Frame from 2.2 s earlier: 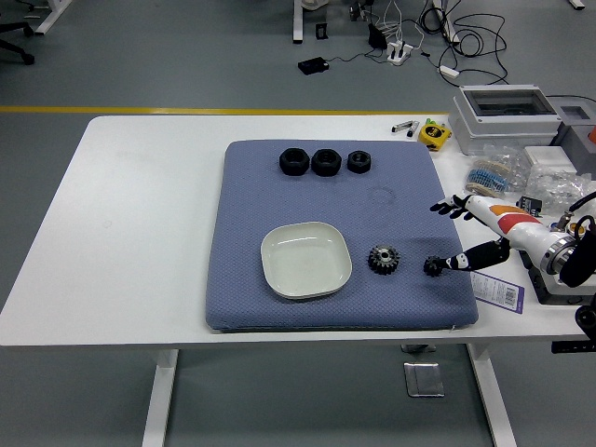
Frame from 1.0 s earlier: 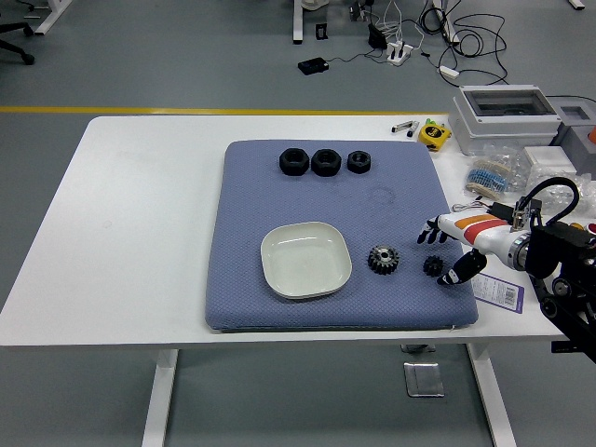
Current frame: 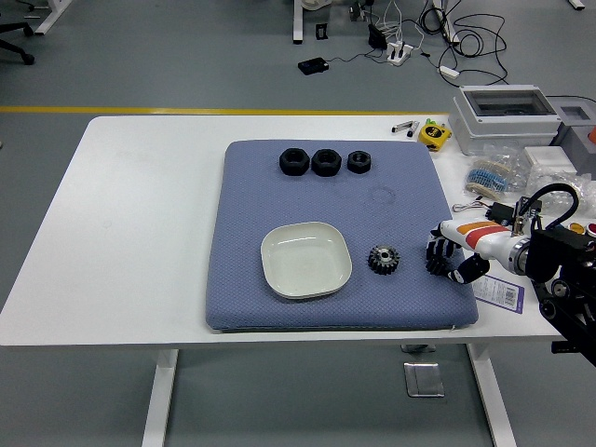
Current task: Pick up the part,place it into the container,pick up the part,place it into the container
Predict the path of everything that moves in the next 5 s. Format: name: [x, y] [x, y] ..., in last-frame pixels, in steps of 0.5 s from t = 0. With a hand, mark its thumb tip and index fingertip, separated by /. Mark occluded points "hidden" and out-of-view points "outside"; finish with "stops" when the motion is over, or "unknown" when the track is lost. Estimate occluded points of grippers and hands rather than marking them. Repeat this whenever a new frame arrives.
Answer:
small black gear: [436, 266] [433, 264] [405, 244] [332, 246] [304, 278] [296, 280] [299, 281] stops
five-fingered robot hand: [449, 275]/[428, 259] [444, 272]/[426, 257] [413, 251]/[398, 237] [340, 252]/[324, 240] [324, 275]/[296, 234] [339, 249]/[310, 191] [371, 261]/[347, 209] [395, 279]/[374, 237] [390, 277]/[375, 243] stops

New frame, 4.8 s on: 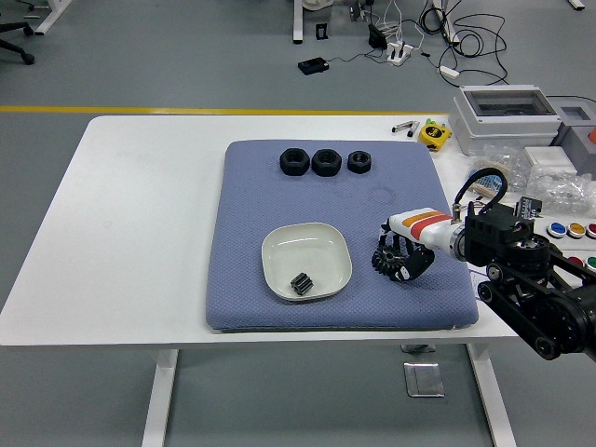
large black gear with metal hub: [387, 261] [384, 254] [347, 230] [312, 237] [313, 246] [320, 243] [321, 225] [304, 248] [291, 266] [284, 268] [284, 268]
five-fingered robot hand: [392, 277]/[381, 248] [392, 271]/[377, 241] [355, 247]/[341, 215] [321, 252]/[304, 221] [322, 261]/[305, 233] [327, 250]/[293, 210] [328, 233]/[295, 189] [311, 251]/[277, 208] [304, 258]/[272, 206] [301, 249]/[275, 190] [304, 206]/[297, 156]

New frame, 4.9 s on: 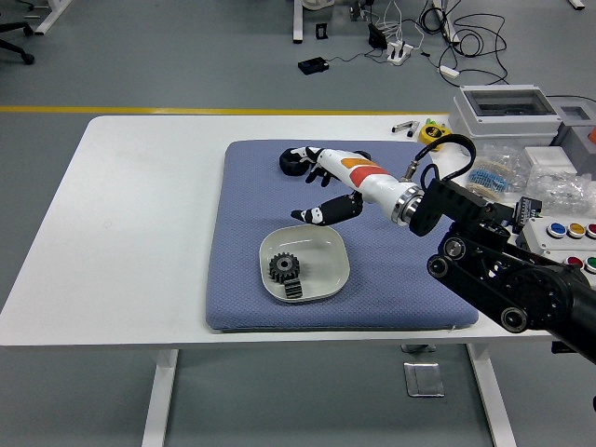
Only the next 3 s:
five-fingered robot hand: [292, 214]/[286, 156] [353, 172]/[342, 156] [371, 167]/[370, 189] [410, 142]/[387, 161] [455, 121]/[409, 141] [512, 116]/[466, 134] [489, 146]/[463, 155]

